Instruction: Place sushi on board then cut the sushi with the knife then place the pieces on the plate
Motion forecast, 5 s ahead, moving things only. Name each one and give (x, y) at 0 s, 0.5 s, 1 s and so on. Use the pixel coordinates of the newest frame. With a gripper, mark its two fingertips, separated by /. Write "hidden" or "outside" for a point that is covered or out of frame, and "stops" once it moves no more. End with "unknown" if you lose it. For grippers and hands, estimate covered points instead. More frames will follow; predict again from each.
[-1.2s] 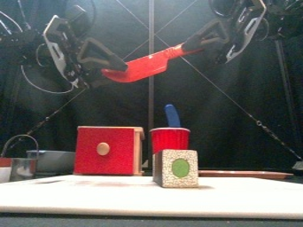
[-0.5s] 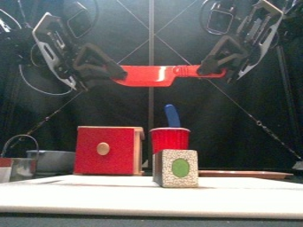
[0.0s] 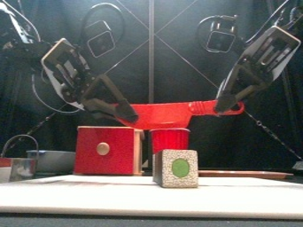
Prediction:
red plastic knife: (169, 114) (175, 134) (178, 145) (178, 146) (177, 137) (176, 129) (177, 134) (177, 145) (176, 159) (178, 144) (180, 129)
left gripper: (137, 119)/(134, 118) (146, 144)/(142, 142) (143, 152)/(139, 149) (140, 152)/(137, 150) (140, 143)/(137, 141) (140, 135)/(137, 133) (141, 139)/(138, 137) (138, 150)/(136, 147) (134, 164)/(132, 160) (136, 152)/(134, 149) (138, 140)/(136, 137)
right gripper: (216, 110)/(215, 112) (221, 123)/(221, 125) (225, 146)/(224, 146) (225, 148)/(223, 149) (227, 137)/(225, 138) (230, 129)/(227, 129) (230, 136)/(228, 136) (232, 149)/(228, 149) (234, 164)/(230, 163) (238, 144)/(234, 143) (241, 124)/(238, 124)

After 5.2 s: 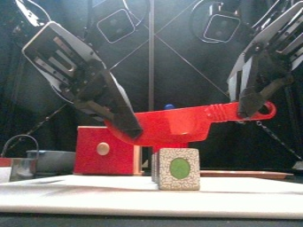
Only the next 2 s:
red plastic knife: (181, 124) (183, 150) (182, 152) (183, 101) (213, 97)
left gripper: (139, 136)/(137, 133) (138, 157)/(135, 154) (140, 155)/(137, 151) (156, 92)/(152, 95) (158, 67)/(151, 82)
right gripper: (243, 116)/(239, 117) (247, 152)/(241, 151) (245, 161)/(239, 160) (235, 108)/(231, 110) (266, 100)/(260, 102)

